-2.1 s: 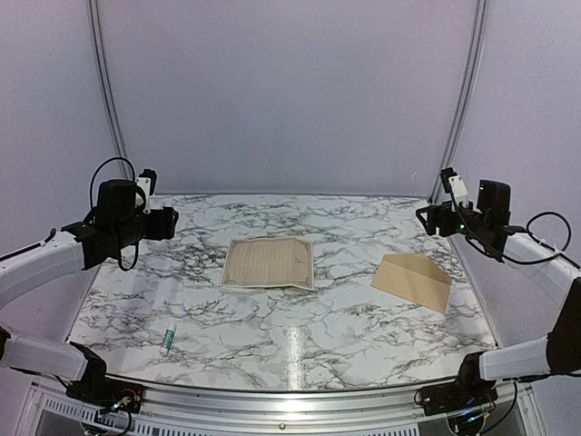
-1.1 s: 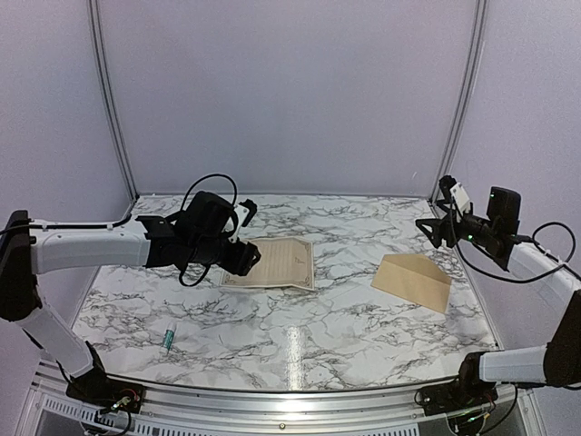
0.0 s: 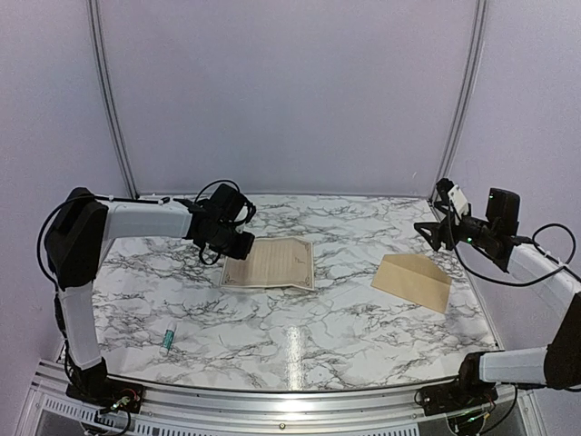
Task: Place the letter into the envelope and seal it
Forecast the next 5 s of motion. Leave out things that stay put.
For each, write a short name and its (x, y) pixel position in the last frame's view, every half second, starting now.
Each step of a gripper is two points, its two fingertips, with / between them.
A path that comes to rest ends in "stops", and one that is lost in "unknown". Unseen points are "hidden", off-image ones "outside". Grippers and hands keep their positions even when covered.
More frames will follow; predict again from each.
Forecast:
beige letter sheet: (269, 263) (269, 263) (269, 265) (269, 274) (268, 276) (268, 276) (269, 277) (286, 288) (302, 297) stops
robot's left gripper: (245, 251)/(245, 251) (235, 266)/(235, 266) (230, 275)/(230, 275) (237, 298)/(237, 298) (257, 291)/(272, 296) (237, 267)/(237, 267) (233, 286)/(233, 286) (262, 312)/(262, 312) (296, 276)/(310, 279) (242, 258)/(271, 261) (241, 281)/(267, 284)
robot's right gripper: (415, 226)/(434, 206) (414, 227)/(433, 207) (413, 229)/(431, 208) (406, 233)/(423, 212) (396, 238)/(413, 217) (399, 227)/(401, 224) (393, 256)/(393, 256) (394, 262)/(395, 261) (389, 268)/(389, 267) (365, 304)/(368, 295) (359, 300)/(363, 288)

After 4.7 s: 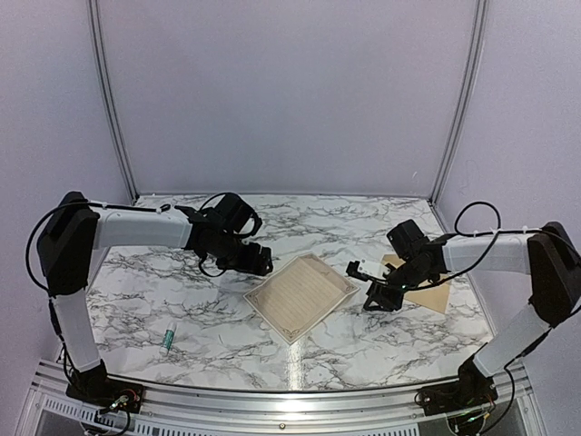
beige letter sheet: (302, 297) (299, 294) (297, 297) (300, 311) stops
robot's left gripper: (243, 266)/(271, 269) (240, 287)/(267, 289) (258, 306)/(281, 310) (245, 315)/(272, 320) (207, 246)/(234, 242) (234, 278)/(250, 272) (250, 291)/(266, 284) (261, 286)/(276, 280) (263, 285)/(276, 278) (261, 296)/(274, 292) (269, 295)/(278, 293)
robot's right gripper: (365, 308)/(368, 296) (354, 294)/(358, 283) (341, 279)/(346, 269) (340, 280)/(345, 268) (325, 262)/(327, 255) (311, 291)/(311, 291) (301, 308)/(301, 308) (302, 310)/(302, 309) (306, 309)/(306, 307) (320, 307)/(320, 304) (322, 321)/(323, 319)

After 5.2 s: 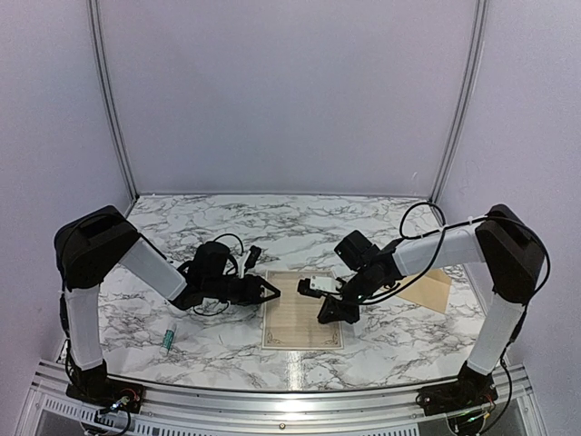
beige letter sheet: (302, 310) (307, 303) (311, 296) (313, 291) (303, 299) (293, 307) (291, 301) (285, 296) (305, 291) (309, 291) (312, 291)
robot's left gripper: (272, 296)/(279, 294) (277, 291)/(279, 290) (274, 289)/(274, 289) (299, 270)/(299, 270) (286, 286)/(286, 286) (281, 296)/(281, 296) (283, 291)/(283, 291) (281, 281)/(281, 281) (276, 258)/(283, 279) (224, 266)/(247, 289) (233, 280)/(259, 301)
robot's right gripper: (321, 321)/(321, 318) (321, 319)/(322, 316) (337, 300)/(338, 295) (365, 251)/(368, 237) (368, 268)/(365, 240) (344, 280)/(335, 252) (339, 284)/(328, 259) (334, 287)/(329, 280) (330, 277)/(330, 276) (334, 273)/(334, 273) (335, 272)/(335, 272)

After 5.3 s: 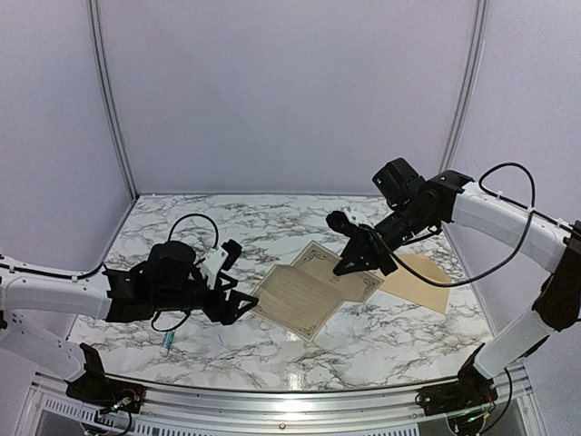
beige letter sheet: (313, 292) (318, 295) (317, 298) (310, 302) (313, 315) (316, 329) (308, 332) (312, 329) (316, 317) (318, 311) (317, 309)
robot's left gripper: (237, 284)/(256, 302) (261, 304)/(268, 314) (268, 315)/(268, 315) (278, 305)/(278, 305) (283, 310)/(283, 310) (280, 308)/(280, 308) (280, 306)/(280, 306) (287, 304)/(287, 304) (292, 307)/(292, 307) (294, 317)/(294, 317) (290, 310)/(294, 311)
robot's right gripper: (335, 273)/(335, 273) (336, 276)/(336, 276) (336, 278)/(336, 278) (337, 310)/(332, 298) (333, 309)/(323, 286) (343, 281)/(336, 255) (339, 334)/(330, 295) (330, 328)/(326, 286) (325, 315)/(326, 277) (321, 303)/(321, 282) (320, 298)/(320, 298)

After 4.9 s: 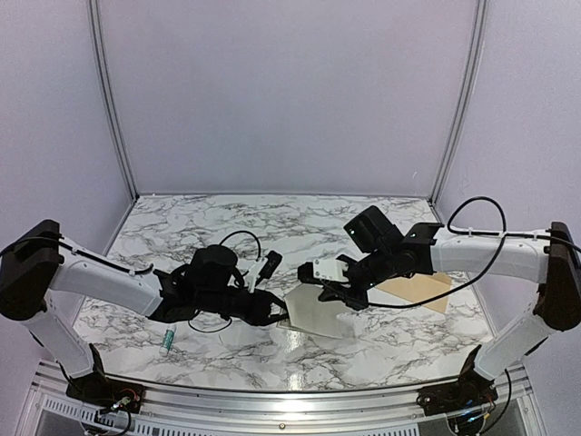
beige letter sheet: (318, 312) (312, 296) (309, 285) (310, 286) (311, 287) (311, 284) (314, 291) (319, 293) (318, 289) (314, 287) (309, 295)
robot's left gripper: (292, 313)/(294, 314) (251, 282)/(263, 290) (260, 284)/(275, 298) (291, 270)/(301, 287) (301, 276)/(306, 284) (302, 275)/(303, 277) (308, 285)/(309, 286) (313, 284)/(315, 286) (315, 290)/(318, 294) (313, 289)/(313, 289) (303, 296)/(303, 296)
robot's right gripper: (320, 299)/(320, 298) (325, 289)/(325, 289) (315, 273)/(315, 273) (313, 280)/(313, 280) (312, 282)/(312, 281) (326, 277)/(322, 264) (350, 268)/(344, 242) (322, 277)/(319, 268) (318, 269)/(318, 268) (347, 244)/(346, 233) (406, 248)/(415, 236)

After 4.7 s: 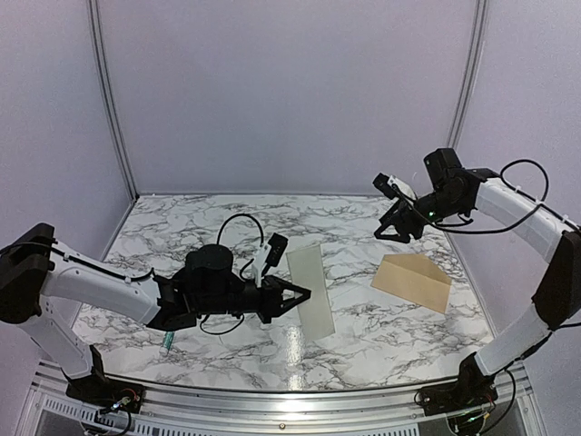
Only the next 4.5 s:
beige letter sheet: (310, 292) (307, 298) (311, 305) (321, 315) (317, 312) (289, 296) (266, 287) (258, 284) (281, 284) (304, 283)
brown envelope: (413, 282) (413, 282) (413, 282) (413, 282) (396, 283) (357, 294) (330, 305) (308, 317) (296, 319) (284, 321)
robot's left gripper: (309, 295)/(309, 295) (302, 295)/(302, 295) (305, 306)/(305, 306) (322, 320)/(322, 320) (324, 321)/(324, 321) (282, 296)/(282, 296) (252, 282)/(252, 282) (253, 287)/(253, 287) (263, 304)/(263, 304) (302, 289)/(302, 289)
robot's right gripper: (376, 235)/(382, 223) (419, 264)/(429, 250) (432, 266)/(441, 251) (428, 273)/(434, 262) (422, 273)/(422, 273) (370, 281)/(370, 281) (333, 292)/(333, 292) (322, 302)/(322, 302) (306, 300)/(306, 294) (353, 240)/(355, 216)

